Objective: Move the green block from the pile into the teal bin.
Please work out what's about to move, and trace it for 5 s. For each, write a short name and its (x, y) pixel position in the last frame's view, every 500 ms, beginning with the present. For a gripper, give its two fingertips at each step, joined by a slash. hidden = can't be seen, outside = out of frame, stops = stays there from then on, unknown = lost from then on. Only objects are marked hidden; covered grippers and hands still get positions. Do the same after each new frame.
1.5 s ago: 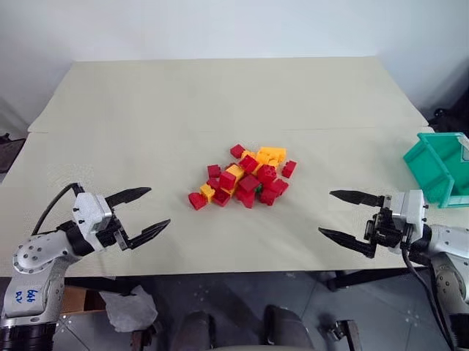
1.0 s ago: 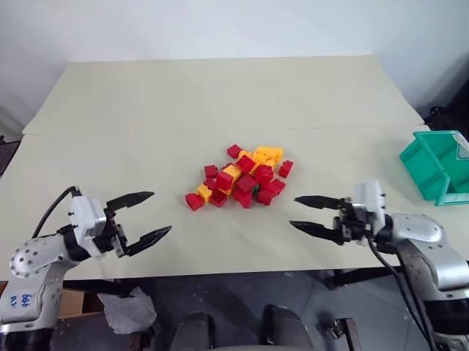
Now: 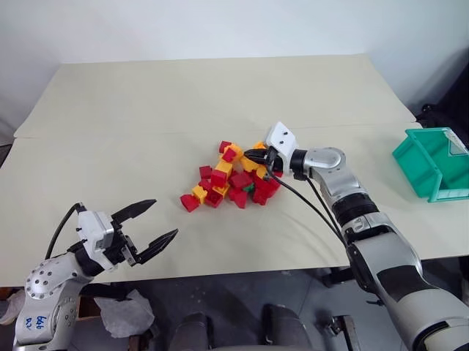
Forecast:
green block: (247, 186) (246, 185) (245, 185) (245, 185) (245, 185) (245, 185) (243, 181) (241, 174) (305, 157) (375, 156) (405, 171)
left gripper: (156, 200)/(178, 230) (159, 199)/(180, 228) (161, 197)/(183, 226) (163, 196)/(184, 225) (166, 197)/(187, 226) (169, 199)/(189, 226) (169, 198)/(190, 226) (169, 197)/(190, 226) (183, 192)/(201, 223) (197, 185)/(213, 218) (202, 178)/(216, 211)
right gripper: (244, 152)/(244, 154) (269, 166)/(268, 170) (294, 179)/(293, 186) (320, 187)/(315, 200) (287, 181)/(279, 195) (254, 175)/(243, 190) (246, 170)/(236, 185) (245, 165)/(236, 178) (309, 149)/(303, 160) (378, 148)/(374, 155) (431, 140)/(429, 144)

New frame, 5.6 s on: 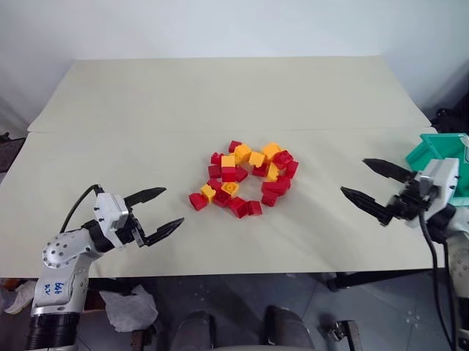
green block: hidden (426, 203) (424, 202) (422, 201) (418, 200) (410, 196) (402, 192) (402, 192) (402, 192) (402, 190) (400, 178)
left gripper: (166, 189)/(184, 218) (202, 203)/(217, 241) (211, 205)/(224, 245) (209, 206)/(223, 245) (207, 207)/(223, 245) (208, 204)/(223, 242) (208, 202)/(224, 240) (207, 200)/(223, 237) (207, 199)/(224, 235) stops
right gripper: (363, 160)/(340, 188) (466, 197)/(435, 218) (455, 214)/(427, 231) (438, 209)/(408, 221) (423, 203)/(392, 209) (414, 202)/(388, 205) (405, 200)/(384, 202) (404, 188)/(376, 197) (408, 179)/(385, 201) (408, 182)/(399, 210) (405, 172)/(397, 195)

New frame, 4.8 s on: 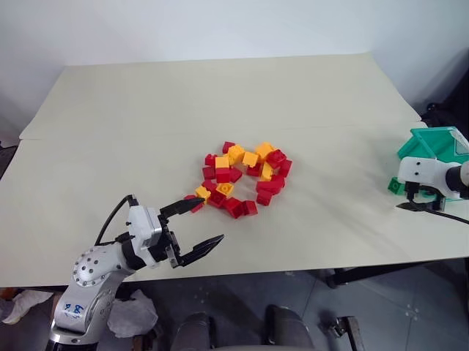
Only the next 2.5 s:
green block: (401, 186) (400, 165) (398, 144) (445, 133) hidden (447, 164)
left gripper: (205, 199)/(224, 235) (206, 195)/(225, 231) (206, 192)/(225, 227) (211, 189)/(229, 225) (213, 190)/(231, 226) (210, 193)/(229, 230)
right gripper: (405, 181)/(396, 205) (407, 160)/(397, 180) (409, 140)/(398, 156) (457, 133)/(442, 145) outside (456, 159)/(451, 161)

